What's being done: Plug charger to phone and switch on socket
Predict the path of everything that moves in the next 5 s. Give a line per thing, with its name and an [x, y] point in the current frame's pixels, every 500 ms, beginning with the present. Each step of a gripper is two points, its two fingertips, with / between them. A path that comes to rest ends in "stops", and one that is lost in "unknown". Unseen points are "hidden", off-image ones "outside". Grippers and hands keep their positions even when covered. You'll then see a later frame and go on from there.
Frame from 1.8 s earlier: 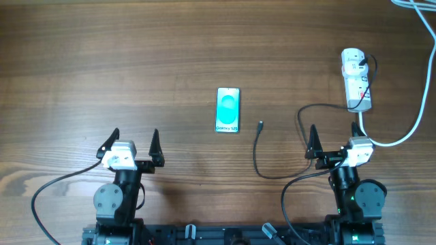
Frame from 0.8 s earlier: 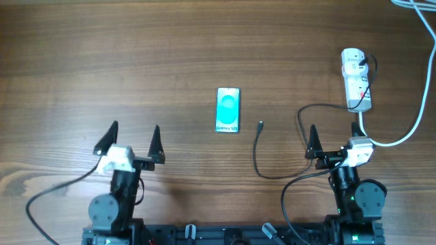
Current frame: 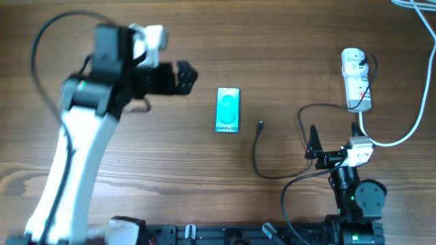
blue Galaxy phone: [228, 110] [228, 110] [228, 110] [228, 110] [228, 110] [225, 109] [223, 96] [224, 72] [225, 55] [224, 45] [222, 41]
robot's left gripper: [162, 74]/[196, 75] [207, 89]/[239, 87] [213, 107]/[243, 107] [214, 110]/[244, 111] [218, 110]/[243, 111] [220, 109]/[241, 109] [200, 97]/[221, 94] [222, 67]/[229, 50] [224, 61]/[227, 36] [220, 53]/[223, 27] [221, 50]/[222, 24]
robot's right gripper: [313, 126]/[351, 123] [313, 126]/[351, 123] [313, 126]/[351, 123] [313, 126]/[351, 123] [313, 126]/[351, 123] [313, 126]/[351, 123] [313, 126]/[351, 123] [313, 126]/[351, 123] [313, 126]/[351, 123] [311, 118]/[348, 108] [288, 87]/[317, 93]

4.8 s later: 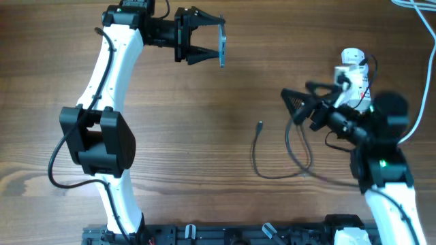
robot's left gripper: [221, 51]/[222, 25] [221, 50]/[222, 24] [221, 50]/[222, 24] [221, 51]/[224, 26] [230, 57]/[235, 32] [231, 56]/[235, 31] [230, 56]/[235, 31] [229, 56]/[234, 31] [229, 56]/[235, 23] [231, 50]/[234, 28] [229, 46]/[230, 29]
robot's right gripper: [284, 91]/[306, 84] [278, 87]/[313, 91] [274, 77]/[309, 80] [226, 76]/[268, 69] [217, 56]/[246, 55] [230, 49]/[249, 49] [231, 49]/[239, 49] [233, 49]/[234, 49] [242, 42]/[243, 43] [240, 39]/[240, 40] [237, 39]/[238, 41]

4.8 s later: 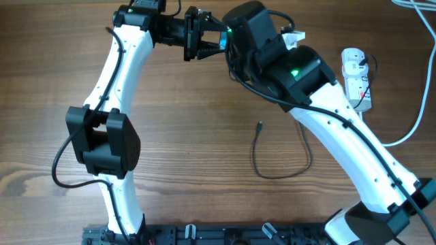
blue Galaxy phone: [228, 40] [225, 40] [225, 40] [225, 41] [220, 37] [211, 30] [187, 42] [181, 52] stops
robot's left gripper: [231, 47]/[233, 30] [229, 46]/[230, 29] [229, 46]/[230, 29] [229, 43]/[230, 31] [229, 39]/[230, 35] [223, 31]/[223, 30] [185, 42]/[185, 41] [179, 51]/[179, 51] stops
robot's right gripper: [238, 39]/[238, 41] [235, 40]/[235, 42] [235, 40]/[235, 42] [234, 38]/[234, 40] [235, 38]/[235, 42] [265, 10]/[278, 38] [275, 79]/[308, 92] [253, 121]/[272, 126] [253, 130]/[268, 133] [255, 135]/[262, 137] [257, 134]/[259, 135]

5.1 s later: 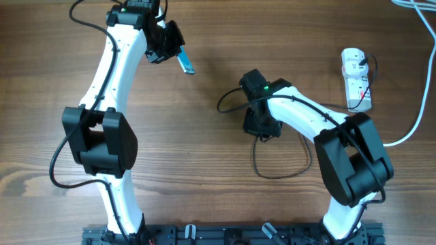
blue Galaxy phone: [181, 52] [216, 18] [233, 31] [240, 35] [242, 36] [242, 36] [242, 37] [242, 37] [242, 37] [240, 35] [239, 32]
black charger cable: [304, 133] [293, 121] [287, 109] [288, 108] [287, 107] stops
robot's left gripper: [179, 51]/[179, 51] [214, 17]/[214, 17] [230, 33]/[230, 33] [238, 37]/[238, 37] [239, 37]/[239, 37] [239, 37]/[239, 37] [239, 38]/[239, 38] [239, 38]/[239, 38] [239, 38]/[239, 38] [239, 38]/[239, 38] [237, 35]/[237, 35]
robot's right gripper: [257, 134]/[259, 135] [240, 113]/[240, 113] [235, 93]/[236, 93] [243, 91]/[244, 90] [242, 89]/[242, 88] [240, 88]/[240, 87] [240, 87]/[240, 87] [240, 87]/[240, 87] [239, 86]/[240, 86] [240, 84]/[241, 84] [239, 80]/[240, 80]

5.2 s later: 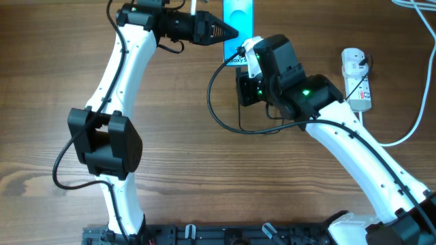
blue Galaxy phone: [238, 31] [233, 38] [229, 55] [234, 82] [238, 95] [229, 97] stops
black charger cable: [286, 104] [284, 106] [283, 112] [287, 122] [291, 128] [290, 128] [290, 128] [298, 129] [299, 129] [296, 129] [289, 128]
robot's left gripper: [237, 35]/[237, 35] [240, 40]/[240, 40] [226, 59]/[227, 59] [236, 84]/[236, 84] [236, 95]/[239, 95] [220, 98]/[230, 96] [179, 81]/[208, 76] [132, 45]/[165, 34] stops
robot's right gripper: [239, 79]/[240, 79] [241, 55]/[251, 52] [245, 63]/[281, 63] [246, 68]/[282, 69] [247, 70]/[283, 70] [280, 68]/[316, 75] [336, 64]/[368, 82] [379, 76]/[403, 101] [386, 51]/[414, 76] [373, 82]/[397, 107] [402, 88]/[423, 116]

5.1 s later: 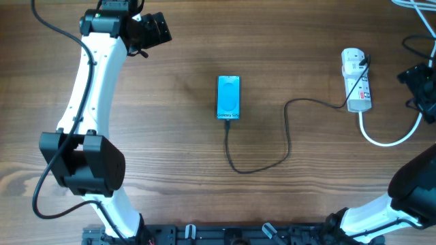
robot's right gripper: [408, 82]/[428, 112] [373, 78]/[394, 102] [368, 79]/[388, 102] [367, 79]/[387, 101] [364, 79]/[385, 101] [387, 97]/[413, 125] [384, 112]/[411, 145] [370, 99]/[396, 128] [338, 114]/[372, 124] [320, 124]/[356, 124] [307, 128]/[345, 122]

